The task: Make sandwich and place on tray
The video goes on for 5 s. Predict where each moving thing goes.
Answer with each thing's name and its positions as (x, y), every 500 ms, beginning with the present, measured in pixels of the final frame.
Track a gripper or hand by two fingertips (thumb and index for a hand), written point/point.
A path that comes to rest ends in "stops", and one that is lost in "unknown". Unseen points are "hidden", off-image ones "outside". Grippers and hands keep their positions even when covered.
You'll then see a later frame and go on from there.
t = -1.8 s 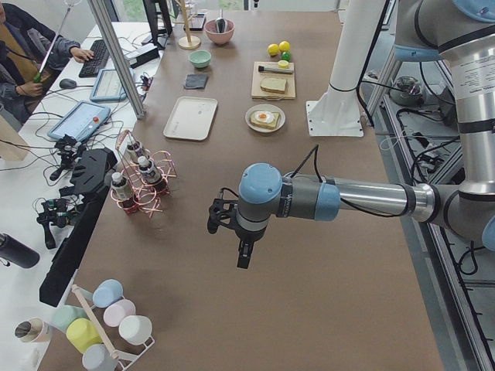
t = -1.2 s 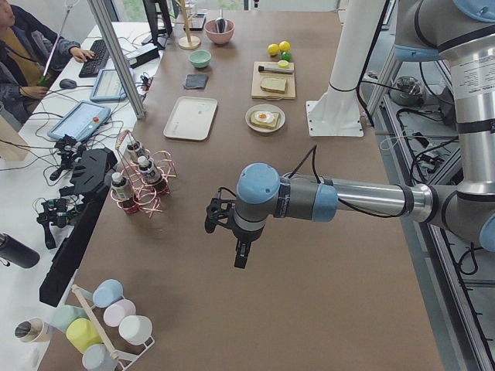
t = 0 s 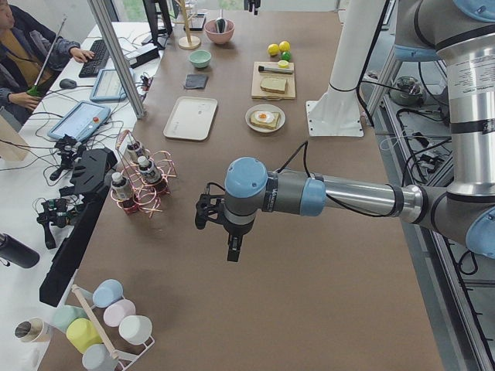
plain bread slice: (274, 85) (274, 85) (274, 85) (274, 85) (274, 85) (274, 85) (273, 85) (271, 85) (269, 84) (266, 100) (265, 107)
hand on the left: (35, 94)/(42, 99) (39, 86)/(45, 91) (42, 78)/(48, 83) (48, 73)/(53, 78) (57, 76)/(63, 81) (66, 79)/(74, 83) stops
hand on the right: (83, 62)/(91, 59) (67, 64)/(74, 64) (52, 66)/(57, 70) (42, 68)/(46, 74) (44, 69)/(48, 75) (47, 69)/(50, 75) stops
robot's right gripper: (257, 17)/(253, 14) (257, 31)/(255, 29) (257, 48)/(257, 45) (261, 65)/(262, 62) (269, 76)/(269, 73) (273, 82)/(273, 78) (273, 83)/(273, 81) (272, 81)/(272, 81) (265, 82)/(265, 81) (264, 94)/(264, 94) (265, 105)/(265, 105)

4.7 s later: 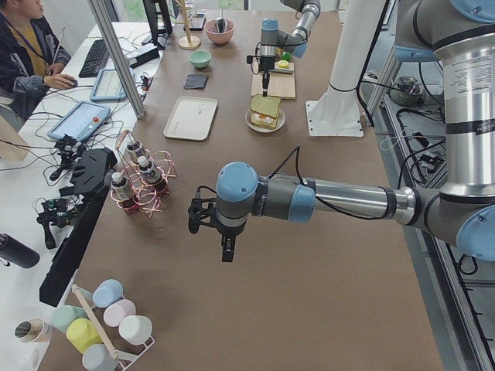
round white plate: (265, 118) (265, 118) (265, 118) (265, 118) (265, 118) (265, 118) (265, 118) (265, 118) (265, 118) (265, 117) (251, 110)
bread slice with fried egg: (265, 119) (265, 119) (265, 119) (265, 119) hidden hidden hidden hidden (265, 119) (265, 117) (251, 111)
robot's left gripper: (226, 256)/(228, 228) (227, 256)/(229, 227) (227, 256)/(229, 227) (227, 238)/(229, 212) (235, 189)/(236, 169) (257, 158)/(258, 141) (267, 144)/(268, 128) (266, 142)/(267, 128) (266, 139)/(267, 129) (267, 133)/(267, 133) (256, 125)/(256, 124)
robot's right gripper: (265, 98)/(265, 98) (265, 106)/(265, 106) (266, 108)/(266, 108) (265, 107)/(265, 105) (255, 94)/(257, 91) (252, 72)/(253, 69) (254, 61)/(255, 58) (257, 59)/(257, 56) stops

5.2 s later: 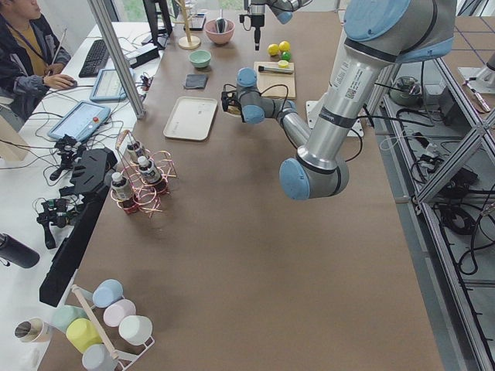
round white plate: (241, 106) (224, 109) (207, 113) (189, 116) stops
bread slice with fried egg: (241, 107) (223, 110) (206, 113) (189, 117) stops
green-handled reacher stick: (57, 54) (58, 54) (59, 54) (60, 54) (59, 54) (52, 48) (50, 47) (50, 45) stops
hand on the left: (68, 80)/(76, 84) (67, 80)/(74, 83) (65, 79)/(73, 81) (64, 78)/(72, 80) (47, 81)/(53, 84) stops
hand on the right: (48, 70)/(51, 75) (50, 69)/(53, 74) (52, 69)/(54, 74) (54, 68)/(56, 73) (53, 68)/(53, 75) (49, 57)/(47, 65) (48, 55)/(46, 63) stops
robot's left gripper: (244, 120)/(244, 120) (215, 118)/(215, 117) (197, 124)/(197, 123) (193, 128)/(193, 127) (193, 128)/(193, 126) (187, 125)/(186, 112) (182, 137)/(188, 121) (174, 185)/(189, 168) (202, 252)/(218, 228) (237, 277)/(248, 250) (246, 290)/(255, 261)
robot's right gripper: (258, 54)/(259, 51) (260, 44)/(260, 41) (261, 43)/(261, 40) (261, 43)/(261, 40) (261, 43)/(261, 40) (259, 42)/(259, 38) (254, 33)/(254, 30) (253, 23)/(253, 17) (254, 14)/(255, 9) stops

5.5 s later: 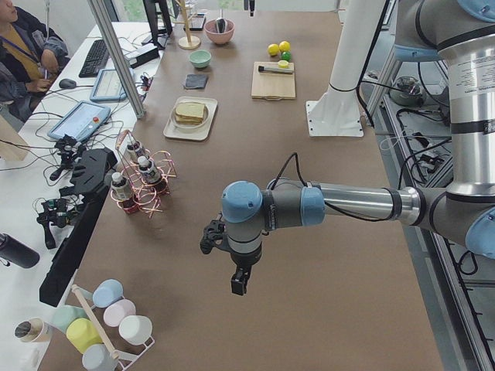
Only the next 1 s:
robot's left gripper: (241, 288)/(252, 260) (239, 279)/(249, 252) (240, 274)/(249, 248)

